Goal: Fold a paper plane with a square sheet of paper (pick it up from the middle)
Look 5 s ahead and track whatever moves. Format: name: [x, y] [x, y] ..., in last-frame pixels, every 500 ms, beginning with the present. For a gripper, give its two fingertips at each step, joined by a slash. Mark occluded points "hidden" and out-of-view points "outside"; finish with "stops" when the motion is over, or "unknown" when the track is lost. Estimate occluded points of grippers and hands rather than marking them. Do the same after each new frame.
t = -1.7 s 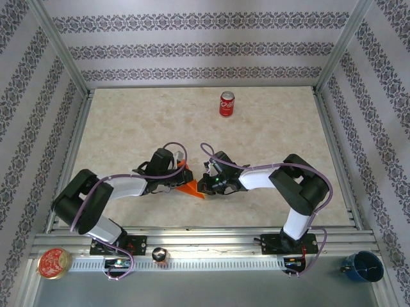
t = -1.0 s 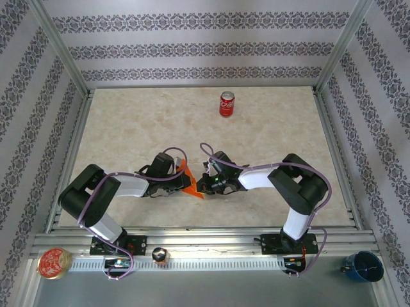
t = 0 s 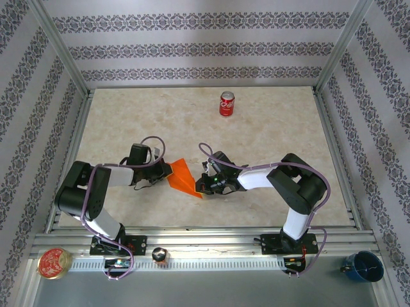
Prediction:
robot's left gripper: [172, 171]/[172, 171] [169, 160]/[169, 160] [177, 169]/[177, 168] [178, 168]/[178, 168] [178, 168]/[178, 168] [176, 168]/[176, 168] [175, 168]/[175, 168] [174, 168]/[174, 168] [174, 168]/[174, 168] [174, 168]/[174, 168] [175, 163]/[177, 161]
robot's right gripper: [196, 191]/[196, 191] [196, 191]/[196, 191] [196, 191]/[196, 191] [185, 179]/[185, 180] [198, 194]/[198, 194] [208, 200]/[210, 201] [203, 197]/[206, 198] [199, 195]/[203, 197] [195, 195]/[199, 197] [191, 190]/[194, 192] [191, 185]/[192, 185]

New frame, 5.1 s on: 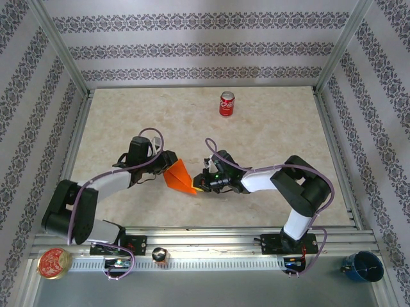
orange folded paper: [179, 177] [206, 157] [214, 155] [222, 153] [206, 165] [196, 171] [197, 170] [202, 171] [202, 172] [203, 174] [205, 175]
robot's left gripper: [175, 161]/[178, 159] [179, 154]/[184, 152] [156, 157]/[170, 153] [142, 158]/[162, 154] [141, 159]/[155, 156] [161, 167]/[166, 165] [175, 169]/[178, 168] [192, 169]/[192, 169] [194, 169]/[195, 169] [196, 171]/[196, 170] [198, 171]/[198, 171]
robot's right gripper: [192, 185]/[192, 186] [216, 171]/[216, 171] [240, 161]/[241, 161] [233, 168]/[233, 168] [200, 188]/[205, 184] [200, 180]/[200, 181] [198, 180]/[198, 181] [197, 181]/[198, 181] [198, 180]/[200, 181] [218, 166]/[221, 169] [215, 172]/[220, 175]

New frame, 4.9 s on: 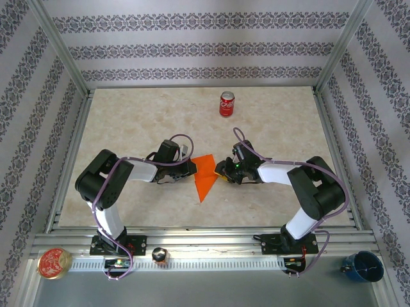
orange folded paper: [204, 175] [206, 174] [208, 174] [209, 174] [211, 172] [217, 172] stops
robot's left gripper: [197, 171]/[197, 171] [200, 171]/[200, 171] [202, 171]/[202, 170] [203, 171]/[203, 171] [201, 168]/[206, 167] [208, 176]/[217, 182] [207, 183]/[215, 193] [208, 178]/[215, 186] [207, 178]/[211, 183] stops
robot's right gripper: [215, 172]/[220, 175] [213, 170]/[218, 173] [214, 166]/[216, 168] [213, 162]/[215, 164] [217, 164]/[217, 165] [227, 170]/[227, 171] [225, 164]/[225, 165] [224, 163]/[225, 164] [224, 163]/[225, 163] [225, 164]/[225, 164] [228, 159]/[232, 164]

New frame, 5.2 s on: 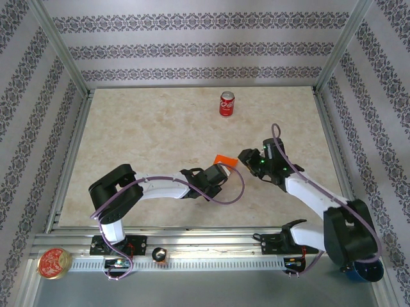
robot's left gripper: [211, 184]/[211, 184] [218, 183]/[218, 183] [219, 184]/[220, 184] [221, 183]/[221, 183] [221, 183]/[221, 183] [219, 183]/[219, 183] [217, 183]/[217, 183] stops
robot's right gripper: [239, 157]/[244, 163] [246, 158]/[252, 164] [238, 161]/[243, 167] [232, 169]/[233, 170] [228, 167]/[228, 168] [223, 164]/[223, 164] [220, 165]/[220, 166] stops

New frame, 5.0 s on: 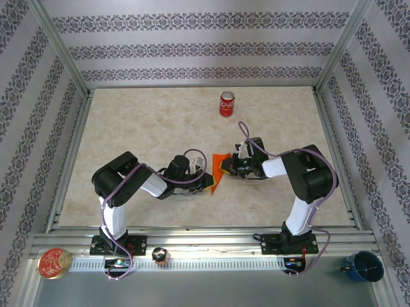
robot's left gripper: [214, 184]/[216, 183] [215, 186]/[215, 186] [213, 190]/[213, 190] [213, 191]/[213, 191] [209, 194]/[212, 193] [220, 176]/[220, 176] [222, 179]/[222, 179] [220, 180]/[220, 180] [218, 183]/[218, 183] [215, 188]/[215, 188] [215, 188]/[215, 188]

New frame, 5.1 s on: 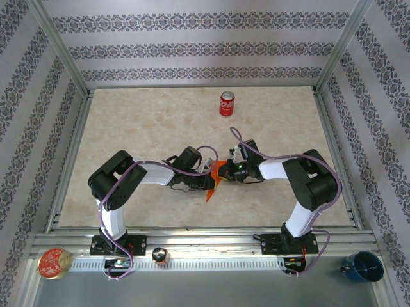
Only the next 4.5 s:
robot's left gripper: [215, 188]/[215, 188] [215, 188]/[215, 188] [215, 188]/[215, 188] [214, 189]/[214, 189] [214, 189]/[214, 189] [213, 189]/[213, 189] [217, 192]/[217, 192] [213, 197]/[213, 197] [208, 201]/[208, 201] [203, 202]/[203, 202]
robot's right gripper: [218, 174]/[218, 175] [224, 169]/[224, 169] [231, 161]/[231, 162] [236, 151]/[237, 151] [220, 174]/[220, 174] stops

